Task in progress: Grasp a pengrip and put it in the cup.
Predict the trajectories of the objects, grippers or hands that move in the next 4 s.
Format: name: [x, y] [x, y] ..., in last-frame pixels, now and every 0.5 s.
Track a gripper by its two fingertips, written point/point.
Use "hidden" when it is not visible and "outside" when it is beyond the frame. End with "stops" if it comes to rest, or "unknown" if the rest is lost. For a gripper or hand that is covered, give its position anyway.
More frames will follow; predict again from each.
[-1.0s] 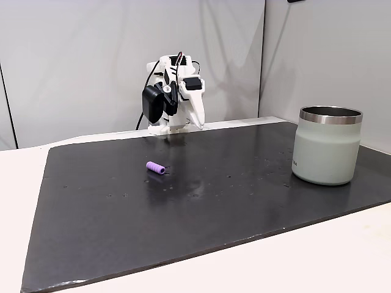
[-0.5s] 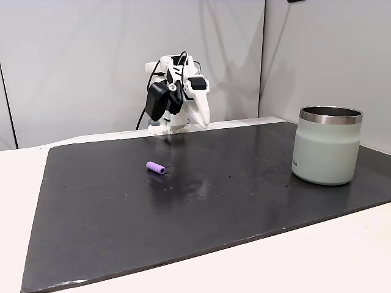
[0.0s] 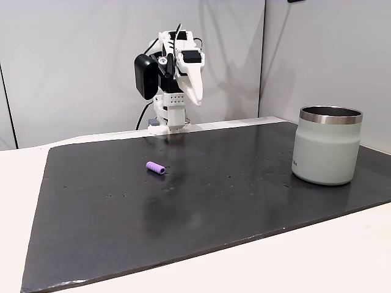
purple pen grip: [156, 168] [156, 168] [156, 168] [156, 168] [156, 168] [156, 164] [180, 150] [238, 124] [296, 98]
white robot gripper: [200, 101]/[199, 105] [183, 119]/[184, 121] [162, 141]/[166, 141] [147, 160]/[161, 156] [147, 170]/[161, 164] [149, 167]/[159, 163] [175, 153]/[180, 151] [236, 126]/[234, 127] [297, 99]/[289, 102]

